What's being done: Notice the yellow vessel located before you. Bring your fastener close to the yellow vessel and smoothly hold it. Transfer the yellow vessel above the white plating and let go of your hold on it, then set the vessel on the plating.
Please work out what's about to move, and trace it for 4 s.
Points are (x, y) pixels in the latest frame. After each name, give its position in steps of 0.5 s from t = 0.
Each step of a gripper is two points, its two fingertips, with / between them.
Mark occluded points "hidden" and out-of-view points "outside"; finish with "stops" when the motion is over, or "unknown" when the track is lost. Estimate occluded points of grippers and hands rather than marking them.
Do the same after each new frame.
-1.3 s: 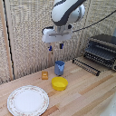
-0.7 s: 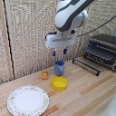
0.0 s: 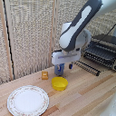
yellow bowl: (60, 84) (60, 84) (60, 84) (60, 84) (60, 83) (51, 77) (43, 71) (36, 83) (29, 96)
gripper: (71, 68)/(62, 70) (74, 78)/(64, 80) (74, 82)/(65, 84) (72, 84)/(68, 85) (68, 81)/(68, 81) (64, 69)/(64, 69) (51, 68)/(51, 68) (38, 77)/(38, 77) (35, 93)/(35, 94)

